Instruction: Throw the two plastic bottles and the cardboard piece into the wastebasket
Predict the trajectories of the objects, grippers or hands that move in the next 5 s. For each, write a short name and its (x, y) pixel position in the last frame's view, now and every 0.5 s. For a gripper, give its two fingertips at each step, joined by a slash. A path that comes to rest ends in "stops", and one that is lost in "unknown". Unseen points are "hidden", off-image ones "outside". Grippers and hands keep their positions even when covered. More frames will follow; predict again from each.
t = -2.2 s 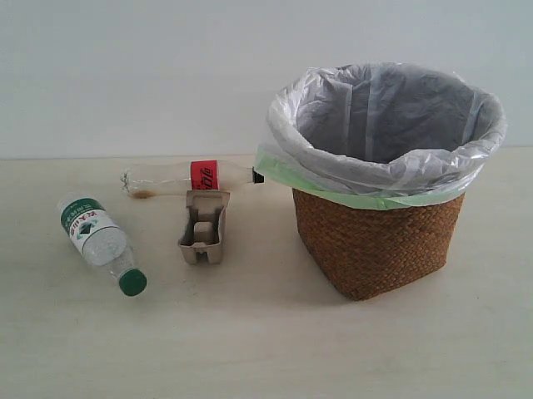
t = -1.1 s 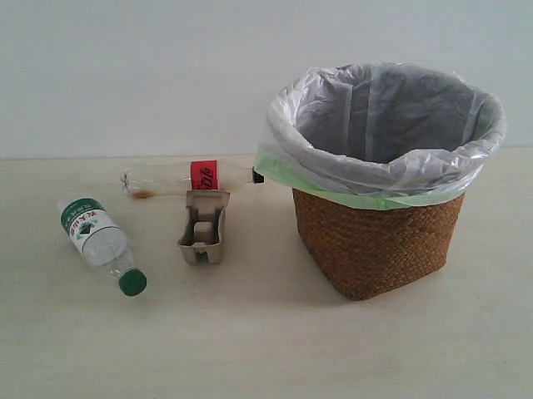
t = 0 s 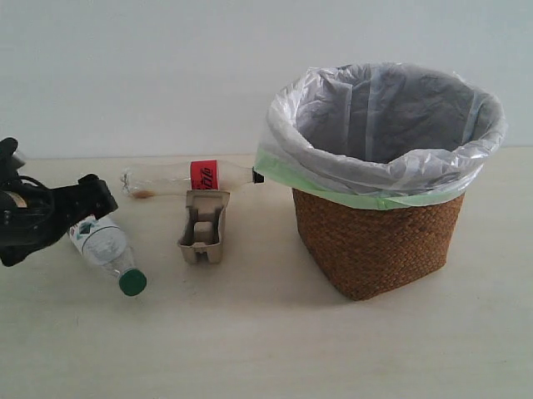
clear water bottle with green cap: (98, 241) (98, 241) (101, 242) (98, 246) (64, 166) hidden hidden (214, 117) (285, 146) (356, 175) (371, 181)
robot's left gripper: (47, 239)/(112, 205) (61, 249)/(121, 215) (65, 252)/(124, 219) (78, 244)/(113, 225) (51, 168)/(94, 163) outside outside/(6, 82) outside (297, 30)/(371, 9) (217, 51)/(286, 59) (149, 151)/(212, 160)

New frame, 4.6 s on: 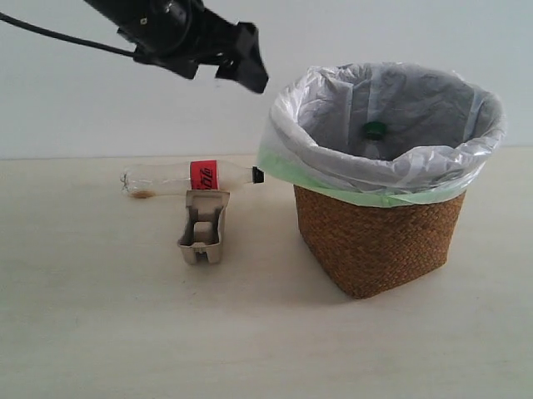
brown cardboard tray piece: (204, 227) (205, 227) (208, 226) (202, 224) (142, 184) (25, 38) (326, 8) hidden hidden hidden hidden
robot's left gripper: (197, 75)/(263, 88) (163, 185)/(224, 191) (192, 229)/(247, 228) (206, 245)/(224, 246) (148, 194)/(168, 197) (12, 23)/(42, 32) outside (273, 23)/(342, 20) (154, 62)/(211, 93) (140, 135)/(174, 184) (135, 152)/(158, 200)

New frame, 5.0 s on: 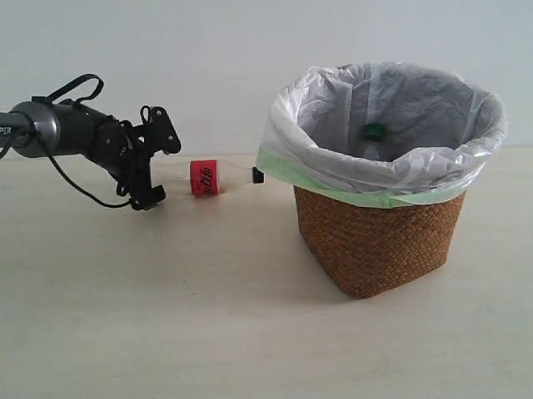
clear cola bottle with red label: (190, 179) (197, 166) (159, 140) (72, 67) (116, 81) hidden (385, 150) stops
robot's left gripper: (135, 152)/(158, 200) (158, 163)/(168, 193) (114, 134)/(138, 161) outside/(15, 89) (138, 89)/(169, 121) outside/(298, 48) (212, 14)/(270, 74) (140, 31)/(146, 35) outside outside outside

